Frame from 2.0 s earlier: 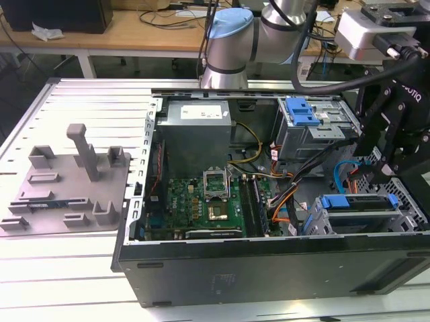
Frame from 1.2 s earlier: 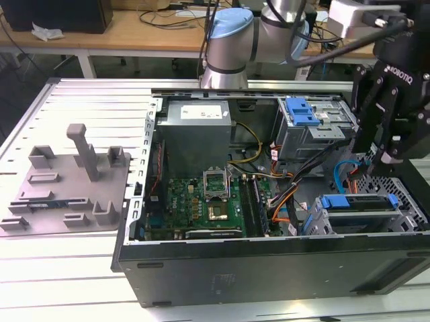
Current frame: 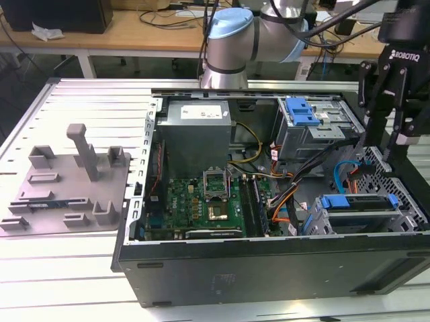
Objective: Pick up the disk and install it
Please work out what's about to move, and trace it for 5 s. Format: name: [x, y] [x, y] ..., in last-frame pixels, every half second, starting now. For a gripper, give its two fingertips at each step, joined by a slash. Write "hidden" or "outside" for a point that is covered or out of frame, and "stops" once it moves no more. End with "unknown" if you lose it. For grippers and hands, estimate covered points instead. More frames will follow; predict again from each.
gripper: [374, 145]/[395, 159] [385, 142]/[407, 154] [384, 134]/[407, 143] [389, 136]/[412, 146] [386, 141]/[406, 150] [384, 142]/[403, 151] [379, 137]/[397, 145] [379, 138]/[397, 145] [381, 143]/[392, 147] [381, 145]/[392, 150] [379, 149]/[390, 154]

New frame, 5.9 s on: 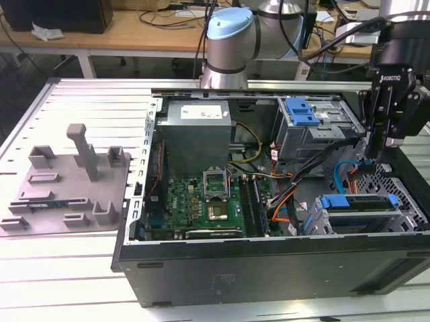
gripper: [375, 157]/[386, 162] [374, 160]/[385, 164] [371, 161]/[381, 166] [367, 163]/[377, 167] [367, 165]/[376, 169] [366, 166]/[375, 170] stops

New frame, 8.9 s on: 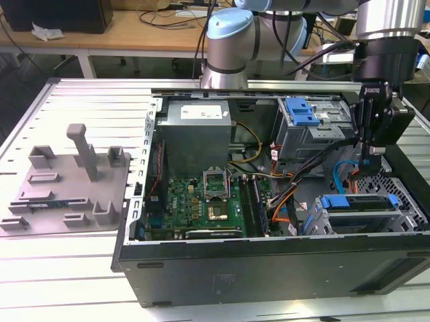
black power cable connector with orange wires: [365, 173] [367, 173] [369, 172] [370, 172] [370, 171] [370, 171] [374, 175] [375, 178] stops
gripper: [370, 167]/[372, 168] [372, 166]/[374, 167] [374, 165]/[376, 167] [375, 166]/[377, 168] [375, 163]/[377, 165] [374, 161]/[376, 163] [379, 170]/[381, 172] [380, 175]/[383, 177] [378, 173]/[381, 176] [378, 174]/[380, 176] [380, 179]/[382, 182]

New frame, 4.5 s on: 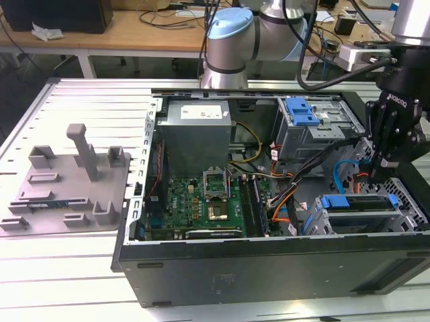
gripper: [378, 174]/[380, 176] [380, 179]/[382, 182] [380, 179]/[382, 182] [376, 180]/[378, 183] [375, 181]/[377, 184] [378, 182]/[380, 185] stops

